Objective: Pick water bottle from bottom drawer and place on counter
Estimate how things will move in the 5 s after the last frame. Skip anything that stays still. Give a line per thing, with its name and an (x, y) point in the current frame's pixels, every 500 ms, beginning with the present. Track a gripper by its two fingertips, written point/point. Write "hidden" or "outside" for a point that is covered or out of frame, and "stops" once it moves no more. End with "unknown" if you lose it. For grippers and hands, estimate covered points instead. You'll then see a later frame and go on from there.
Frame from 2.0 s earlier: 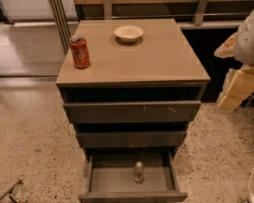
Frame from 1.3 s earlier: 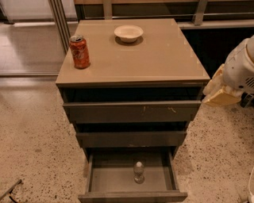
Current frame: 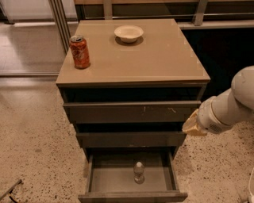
robot gripper: (184, 132)/(183, 128) (182, 152)/(181, 149) (178, 165)/(178, 161) (177, 169)/(177, 165) (174, 170)/(174, 167) (169, 170)/(169, 167) (166, 172)/(166, 169) (163, 172)/(163, 169) (159, 171)/(159, 169) (153, 174)/(154, 166) (148, 182)/(152, 162)

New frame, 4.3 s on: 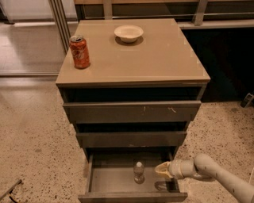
clear plastic water bottle: (139, 173) (139, 173) (139, 173) (139, 173) (139, 173) (138, 174) (137, 176) (138, 177) (139, 175) (140, 169) (140, 164)
robot gripper: (156, 171)/(156, 168) (150, 180)/(152, 163) (146, 180)/(149, 161) (141, 179)/(145, 159) (137, 178)/(141, 155) (135, 178)/(137, 160) (133, 178)/(133, 165) (134, 179)/(133, 166) (134, 178)/(134, 165) (135, 172)/(135, 160) (135, 169)/(135, 155)

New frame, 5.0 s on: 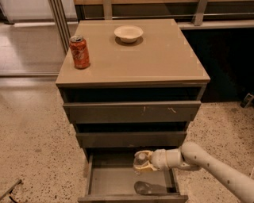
clear plastic water bottle: (140, 164) (142, 159) (144, 153) (145, 148) (145, 144) (153, 127) (160, 109) (159, 104) (160, 94) (162, 83) (165, 69)
robot gripper: (135, 169)/(135, 155) (135, 164)/(136, 150) (137, 157)/(137, 143) (138, 152)/(137, 137) (139, 149)/(138, 134) (145, 131)/(145, 115) (150, 113)/(151, 96) (149, 107)/(150, 91) (150, 96)/(152, 81) (152, 84)/(154, 69) (155, 68)/(158, 56)

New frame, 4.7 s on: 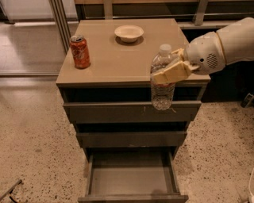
clear plastic water bottle: (163, 78) (166, 64) (167, 60) (169, 59) (169, 55) (169, 50) stops
robot gripper: (153, 78)/(156, 64) (156, 63)/(159, 51) (156, 57)/(160, 47) (158, 56)/(161, 46) (158, 52)/(162, 42) (158, 46)/(162, 38) (158, 44)/(162, 36) (159, 44)/(163, 36) (160, 45)/(164, 37) (157, 47)/(164, 35) (155, 49)/(164, 34)

